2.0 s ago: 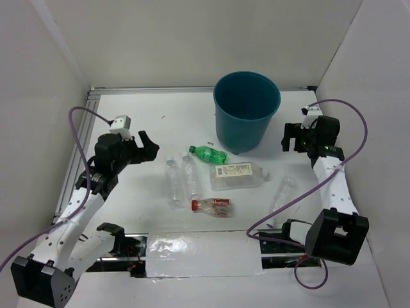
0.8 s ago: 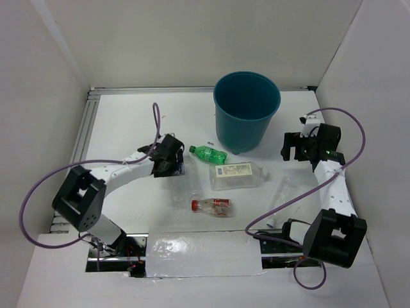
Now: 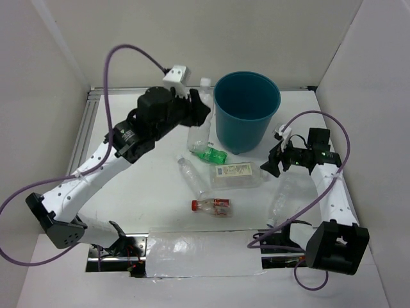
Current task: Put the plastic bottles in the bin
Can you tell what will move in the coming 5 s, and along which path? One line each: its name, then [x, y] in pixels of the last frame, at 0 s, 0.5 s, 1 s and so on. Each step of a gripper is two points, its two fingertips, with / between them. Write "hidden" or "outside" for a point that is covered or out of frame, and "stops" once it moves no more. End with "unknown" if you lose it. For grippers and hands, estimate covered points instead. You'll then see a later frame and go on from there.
clear plastic bottle: [201, 116] [248, 87] hidden hidden hidden hidden hidden hidden hidden hidden hidden
clear plastic bottle: [193, 177] [193, 177] [193, 177] [193, 177] [195, 177] [191, 177] [187, 177] [188, 171] [239, 94] [257, 76] [257, 89]
large square bottle with cream label: [238, 176] [238, 176] [238, 176] [237, 177] [236, 179] [236, 134] [242, 90] [242, 105] stops
robot's left gripper: [197, 106]/[210, 109] [244, 77]/[257, 80] [234, 75]/[259, 82] [168, 154]/[190, 156] [178, 175]/[199, 171] [180, 177]/[199, 170] [177, 183]/[197, 178] [179, 182]/[193, 181] [223, 98]/[239, 101] [249, 93]/[271, 99] [224, 96]/[247, 102]
robot's right gripper: [260, 166]/[269, 152] [252, 178]/[256, 155] [244, 184]/[243, 161] [240, 184]/[235, 163] [240, 188]/[234, 170] [239, 147]/[245, 123] [239, 92]/[251, 74] [275, 78]/[278, 75] [287, 129]/[306, 125] [293, 155]/[310, 157] [289, 172]/[305, 177]

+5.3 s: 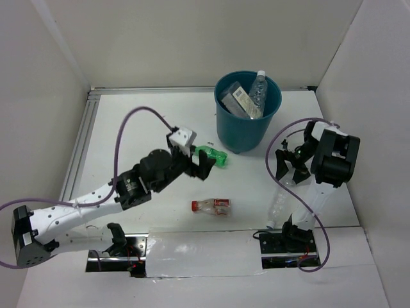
clear plastic bottle: [258, 97] [258, 97] [258, 97] [257, 98] [247, 88] [238, 78] stops
clear plastic bottle: [280, 201] [277, 199] [295, 123] [282, 76] [267, 75] [261, 88] [264, 102] [266, 108] stops
robot's left gripper: [195, 147]/[216, 159] [186, 182]/[203, 196] [188, 186]/[206, 199] [190, 187]/[208, 201] [189, 188]/[206, 201] [188, 189]/[206, 202] [188, 189]/[206, 202] [188, 189]/[205, 202] [189, 191]/[206, 204] stops
robot's right gripper: [276, 181]/[291, 186] [276, 185]/[286, 188] [302, 103]/[314, 97] [301, 48]/[318, 35] [265, 58]/[279, 46] [265, 77]/[276, 64] [264, 97]/[274, 84] [261, 103]/[275, 85] [262, 69]/[263, 69] [239, 62]/[241, 61] [240, 70]/[242, 68]

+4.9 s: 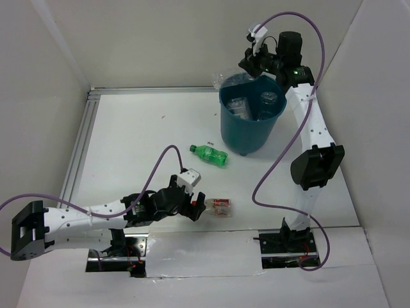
small bottle with red cap and label: [212, 207] [212, 207] [212, 207] [212, 207] [212, 207] [212, 207] [212, 207] [213, 206] [218, 192] [235, 142] [259, 82]
robot's left gripper: [188, 194]/[205, 206] [188, 194]/[205, 207] [187, 194]/[204, 207] [188, 195]/[205, 208] [187, 196]/[204, 208] [187, 195]/[204, 208] [187, 196]/[204, 208] [200, 192]/[212, 210] [215, 200]/[221, 216] [219, 131]/[233, 145] [254, 83]/[270, 90]
robot's right gripper: [239, 64]/[240, 62] [241, 74]/[246, 69] [241, 63]/[251, 51] [229, 54]/[237, 46] [230, 62]/[237, 53] [237, 69]/[244, 59] [249, 76]/[259, 65] [268, 100]/[284, 84] [280, 120]/[296, 107] [293, 132]/[293, 132] [290, 142]/[290, 142]

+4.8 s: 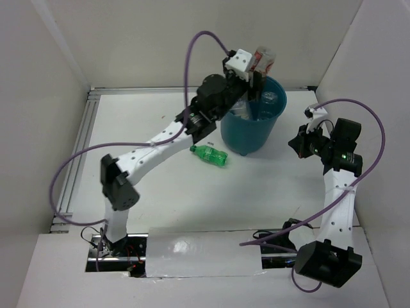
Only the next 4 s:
small bottle with red cap and label: [259, 67] [257, 106] [256, 109] stops
green plastic bottle: [209, 155] [209, 155] [209, 155] [209, 155] [212, 154] [212, 130] [244, 102] [253, 105] [250, 106]
robot's left gripper: [248, 70]/[267, 79] [251, 90]/[272, 98] [202, 98]/[208, 96] [193, 157]/[207, 143] [204, 158]/[213, 148] [199, 127]/[212, 123] [231, 90]/[244, 87] [234, 81]/[254, 79] [198, 108]/[218, 115]
robot's right gripper: [290, 142]/[290, 142] [289, 143]/[290, 143] [287, 147]/[288, 147] [283, 149]/[292, 146] [282, 151]/[291, 148] [283, 153]/[283, 153] [282, 156]/[282, 156] [276, 160]/[287, 154] [280, 154]/[300, 150]

